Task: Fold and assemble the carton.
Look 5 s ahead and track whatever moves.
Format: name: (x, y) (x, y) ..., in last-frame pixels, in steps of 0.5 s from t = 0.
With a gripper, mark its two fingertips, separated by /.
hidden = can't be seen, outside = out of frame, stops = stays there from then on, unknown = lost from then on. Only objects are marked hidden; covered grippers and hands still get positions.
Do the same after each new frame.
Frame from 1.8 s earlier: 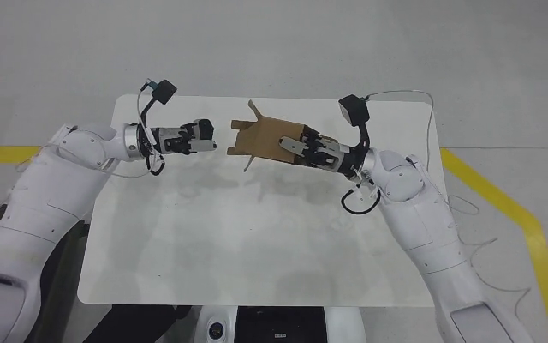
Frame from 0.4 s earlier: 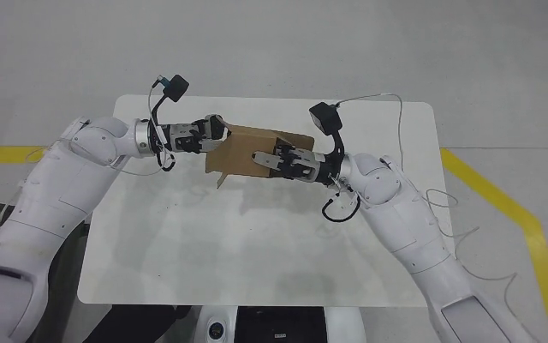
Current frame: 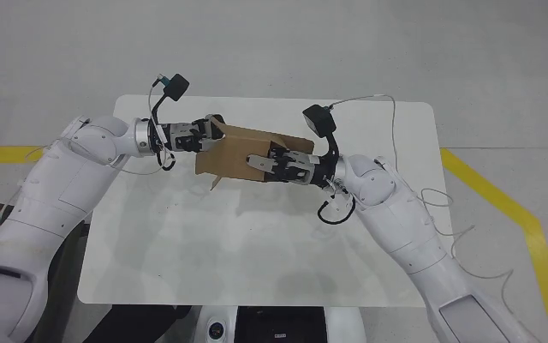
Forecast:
brown cardboard carton: (249, 153) (252, 147) (271, 117) (264, 132) (258, 142) (255, 142) (255, 143) (257, 146) (258, 147) (257, 148) (253, 152)
robot's left gripper: (223, 125)/(225, 146) (222, 123)/(224, 144) (220, 130)/(223, 150) (222, 127)/(224, 148) (225, 129)/(226, 151) (227, 131)/(228, 154) (224, 129)/(225, 151) (208, 110)/(209, 126) (214, 111)/(215, 129) (220, 119)/(220, 139) (222, 122)/(222, 143)
robot's right gripper: (247, 159)/(247, 159) (249, 153)/(249, 152) (268, 122)/(268, 122) (257, 138)/(257, 138) (251, 150)/(251, 149) (251, 149)/(251, 148) (249, 150)/(249, 150) (248, 164)/(248, 163) (246, 166)/(246, 165) (252, 154)/(252, 153) (247, 161)/(247, 160)

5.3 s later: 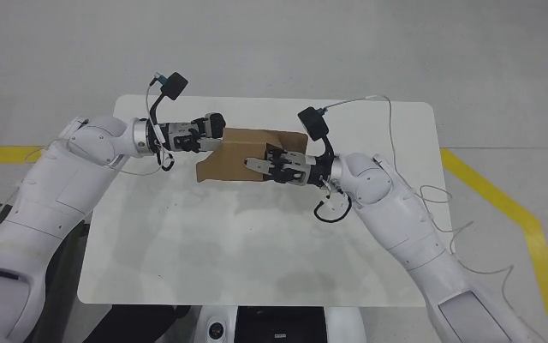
brown cardboard carton: (251, 155) (262, 146) (272, 136) (270, 138) (268, 140) (264, 142) (257, 145) (253, 148) (250, 150) (256, 151) (270, 158)
robot's left gripper: (224, 124)/(224, 145) (218, 119)/(218, 140) (217, 111)/(214, 136) (210, 111)/(217, 143) (205, 108)/(217, 137) (204, 106)/(215, 132) (211, 112)/(219, 139) (216, 116)/(221, 144) (221, 118)/(223, 147) (216, 116)/(220, 144) (205, 110)/(211, 143)
robot's right gripper: (245, 162)/(245, 162) (254, 151)/(254, 150) (264, 142)/(264, 142) (263, 141)/(263, 141) (258, 144)/(258, 143) (252, 150)/(252, 149) (246, 152)/(246, 151) (239, 156)/(239, 155) (238, 157)/(238, 157) (244, 153)/(244, 153) (258, 161)/(258, 161)

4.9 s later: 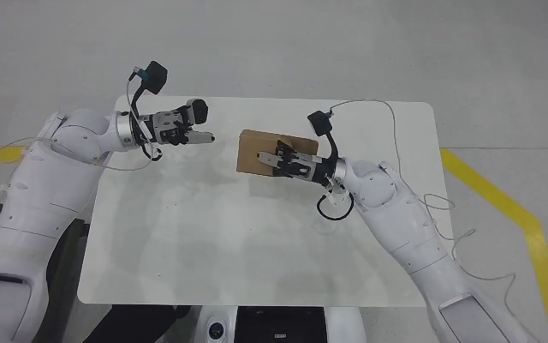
brown cardboard carton: (271, 154) (270, 175) stops
robot's left gripper: (206, 109)/(211, 139) (206, 110)/(216, 152) (204, 113)/(217, 159) (208, 116)/(221, 165) (225, 132)/(233, 186) (241, 143)/(244, 197) (250, 138)/(254, 188) (253, 140)/(257, 189) (255, 142)/(258, 191) stops
robot's right gripper: (257, 156)/(257, 155) (257, 174)/(257, 174) (257, 181)/(267, 169) (271, 185)/(281, 169) (289, 177)/(302, 153) (290, 176)/(303, 152) (286, 189)/(300, 170) (293, 200)/(293, 200) (289, 188)/(289, 188) (292, 181)/(292, 181) (283, 181)/(284, 181)

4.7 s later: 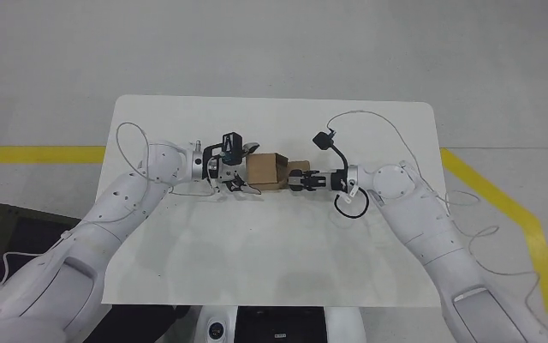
robot's right gripper: (287, 181)/(287, 180) (279, 181)/(279, 181) (265, 183)/(265, 183) (270, 179)/(270, 179) (288, 179)/(288, 179) (289, 170)/(289, 170) (276, 180)/(277, 180) (265, 182)/(265, 182) (263, 183)/(263, 183) (286, 173)/(286, 173) (305, 182)/(308, 182)

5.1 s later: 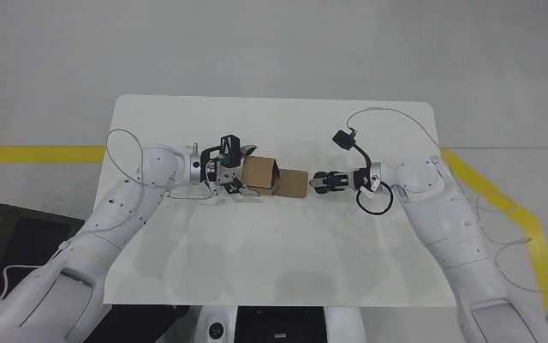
robot's right gripper: (309, 183)/(312, 183) (307, 183)/(311, 183) (304, 182)/(308, 183) (296, 181)/(300, 182) (282, 178)/(287, 178) (277, 175)/(283, 175) (275, 171)/(282, 170) (277, 168)/(284, 167) (272, 170)/(281, 168) (270, 168)/(278, 165) (271, 168)/(275, 167)

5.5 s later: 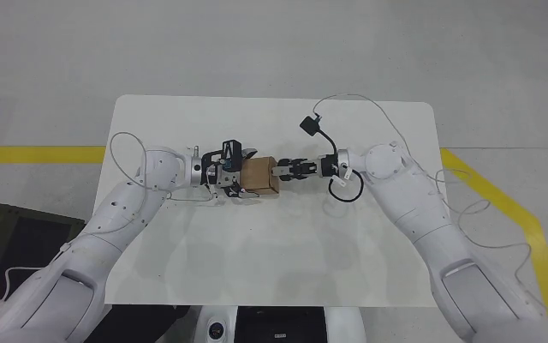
robot's right gripper: (272, 172)/(278, 171) (274, 175)/(281, 173) (278, 176)/(285, 174) (276, 174)/(282, 173) (278, 174)/(282, 173) (279, 178)/(283, 178) (280, 183)/(284, 182) (275, 180)/(279, 179) (277, 178)/(281, 177) stops

